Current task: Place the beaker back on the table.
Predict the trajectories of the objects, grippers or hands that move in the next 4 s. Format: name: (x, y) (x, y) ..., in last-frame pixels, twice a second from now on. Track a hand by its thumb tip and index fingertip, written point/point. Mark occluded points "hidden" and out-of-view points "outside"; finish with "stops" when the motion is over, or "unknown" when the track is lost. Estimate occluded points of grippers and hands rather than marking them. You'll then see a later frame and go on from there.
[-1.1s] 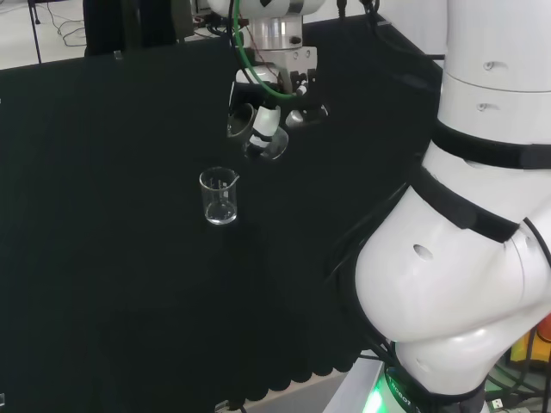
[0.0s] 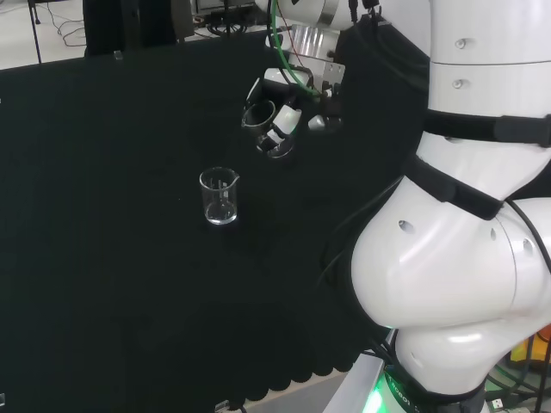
clear glass beaker: (269, 129) (268, 137) (269, 141) (271, 142) (273, 145) (273, 149) stops
robot hand: (263, 146)/(247, 118) (264, 153)/(249, 123) (266, 156)/(251, 125) (267, 156)/(255, 125) (268, 158)/(256, 128) (268, 163)/(256, 133) (269, 166)/(256, 134) (266, 164)/(250, 133) (265, 160)/(245, 126)

